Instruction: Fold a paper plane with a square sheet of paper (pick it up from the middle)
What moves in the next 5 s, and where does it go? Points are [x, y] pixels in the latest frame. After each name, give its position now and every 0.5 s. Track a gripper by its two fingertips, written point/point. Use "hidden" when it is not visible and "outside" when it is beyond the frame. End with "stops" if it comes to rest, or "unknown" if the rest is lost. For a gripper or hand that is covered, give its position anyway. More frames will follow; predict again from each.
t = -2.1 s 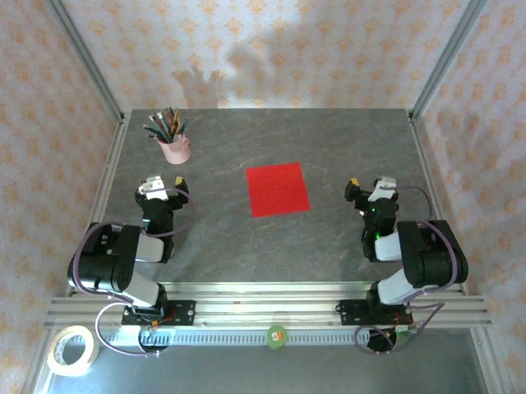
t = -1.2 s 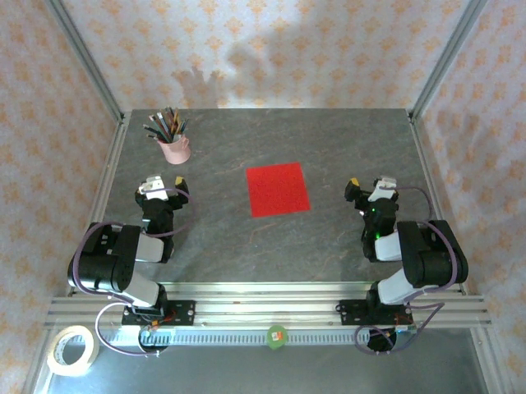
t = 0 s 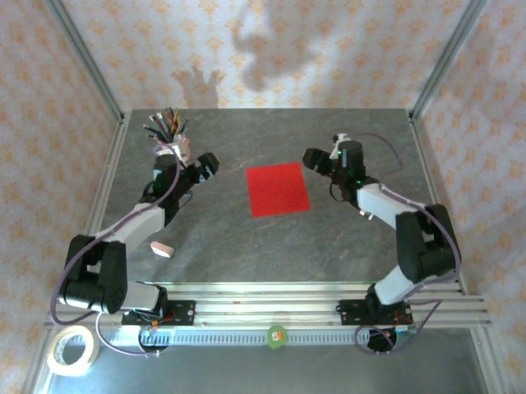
red paper sheet: [277, 190] [277, 190] [275, 191] [267, 200] [258, 209] [258, 209] [258, 209] [258, 209] [258, 209] [256, 206] [248, 204]
robot's left gripper: [192, 169]/[213, 158] [222, 174]/[241, 162] [226, 186]/[244, 174] [232, 199]/[253, 190] [242, 189]/[268, 185] [255, 198]/[282, 201] [251, 199]/[277, 204] [249, 199]/[274, 204] [250, 200]/[274, 205] [250, 198]/[269, 201] [251, 195]/[256, 195]
robot's right gripper: [307, 154]/[324, 159] [278, 166]/[291, 170] [281, 172]/[294, 178] [270, 188]/[281, 199] [301, 158]/[319, 175] [314, 159]/[336, 171] [314, 163]/[336, 176] [314, 166]/[336, 178] [314, 169]/[336, 181] stops

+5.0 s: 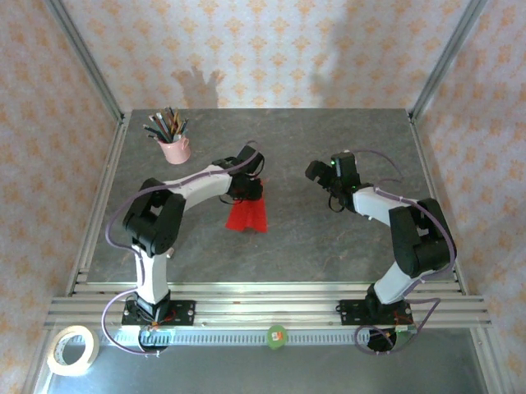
red paper sheet: [248, 204] [282, 188] [268, 202] [262, 208] stops
robot's left gripper: [251, 195]/[256, 195] [277, 179]/[280, 178] [259, 196]/[263, 194] [252, 203]/[257, 202] [252, 203]/[257, 202] [251, 203]/[260, 201] [240, 207]/[253, 203] [244, 209]/[255, 206] [246, 213]/[254, 211] stops
robot's right gripper: [312, 170]/[334, 183] [308, 163]/[328, 176] [300, 169]/[315, 179] [279, 196]/[288, 201] [266, 204]/[267, 205] [265, 205]/[265, 206] [265, 205]/[266, 205] [265, 204]/[266, 204] [266, 201]/[268, 202] [281, 182]/[285, 184] [283, 187]/[287, 189]

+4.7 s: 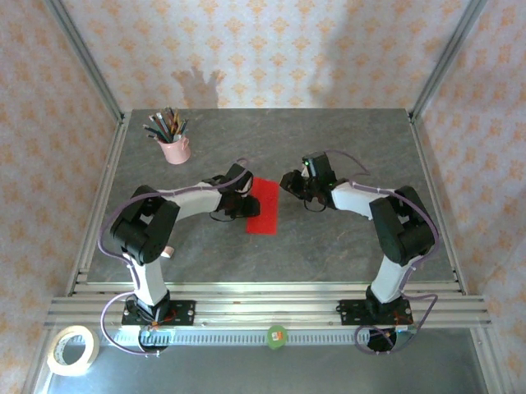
robot's left gripper: [246, 214]/[256, 213] [245, 215]/[257, 214] [245, 215]/[257, 215] [245, 215]/[257, 215] [244, 215]/[257, 215] [245, 215]/[257, 215] [241, 208]/[254, 207] [262, 200]/[263, 200] [264, 205]/[265, 205] [252, 207]/[252, 206] [249, 200]/[249, 200]
robot's right gripper: [282, 184]/[287, 187] [283, 188]/[288, 190] [283, 190]/[287, 192] [278, 195]/[283, 197] [272, 204]/[273, 204] stops

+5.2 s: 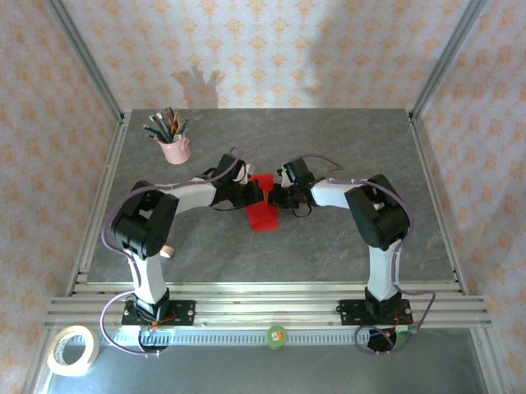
robot's left gripper: [263, 199]/[263, 199] [255, 197]/[255, 197] [252, 189]/[253, 189] [260, 190]/[261, 190] [244, 182]/[245, 181] [250, 176]/[251, 175] [248, 180]/[249, 179] [250, 178]/[250, 178] [254, 210]/[255, 209] [249, 212]/[250, 212] [250, 210]/[250, 210]

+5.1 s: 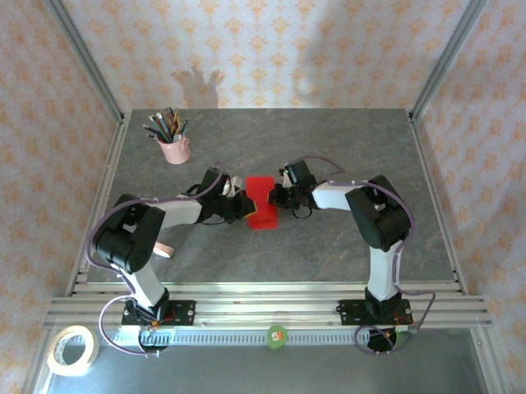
robot's left gripper: [256, 210]/[256, 210] [258, 217]/[258, 217] [257, 220]/[257, 220] [246, 232]/[246, 232] [260, 207]/[260, 207] [253, 220]/[253, 220] [242, 214]/[244, 212] [251, 195]/[259, 188] [257, 194]/[265, 188] stops
robot's right gripper: [272, 204]/[272, 204] [272, 204]/[272, 204] [272, 204]/[272, 204] [272, 204]/[272, 204] [272, 204]/[272, 204] [273, 204]/[273, 204] [271, 199]/[271, 199] [280, 193]/[288, 196] [286, 202]/[295, 206] [284, 213]/[290, 217] [282, 222]/[286, 224]

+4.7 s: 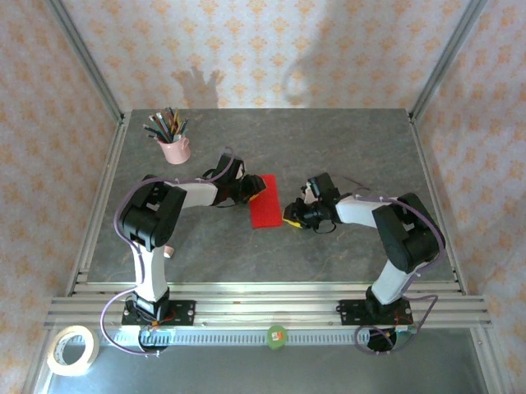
robot's right gripper: [284, 219]/[289, 221] [282, 223]/[285, 225] [280, 224]/[283, 225] [278, 221]/[281, 223] [277, 219]/[279, 220] [280, 220]/[280, 220] [274, 215]/[274, 215] [262, 207]/[262, 207] stops

